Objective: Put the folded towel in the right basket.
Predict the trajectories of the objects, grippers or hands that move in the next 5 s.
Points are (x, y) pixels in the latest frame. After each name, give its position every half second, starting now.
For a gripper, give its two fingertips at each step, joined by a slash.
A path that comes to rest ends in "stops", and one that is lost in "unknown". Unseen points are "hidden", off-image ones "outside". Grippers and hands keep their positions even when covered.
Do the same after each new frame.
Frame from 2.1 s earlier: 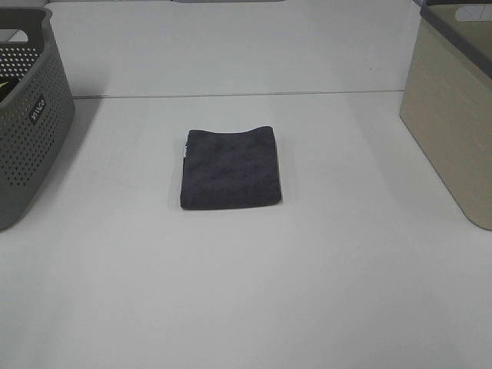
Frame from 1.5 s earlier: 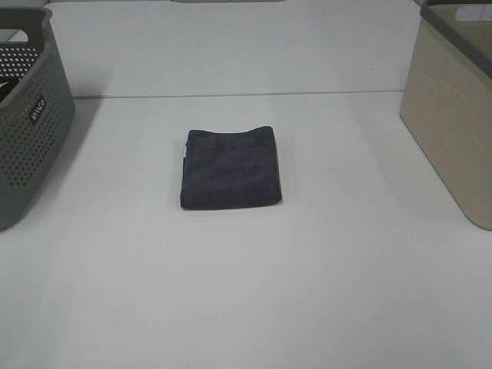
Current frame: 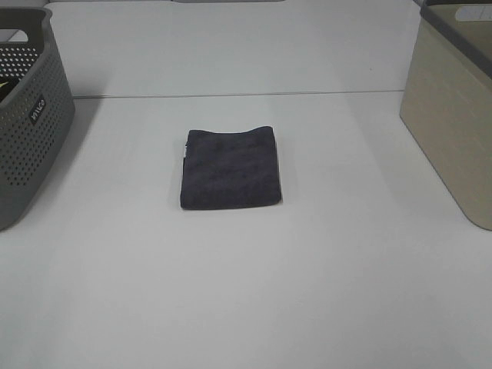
black gripper: outside outside outside outside outside outside (358, 51)/(399, 57) (298, 102)/(334, 115) (274, 131)/(303, 144) (265, 147)/(286, 154) (256, 164)/(270, 164)

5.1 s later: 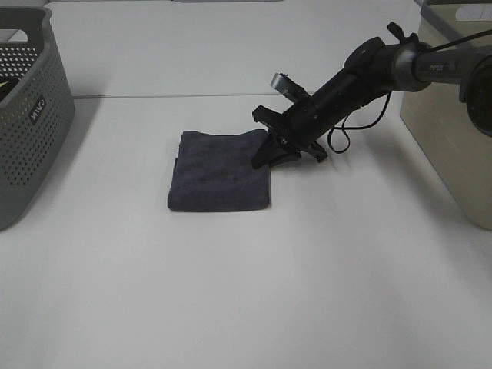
dark folded towel: (221, 171) (268, 118) (314, 65) (453, 11) hidden hidden hidden hidden hidden hidden hidden
black gripper: (254, 166)/(268, 165) (288, 92)/(298, 92) (322, 18)/(329, 18) outside outside outside outside outside outside outside outside

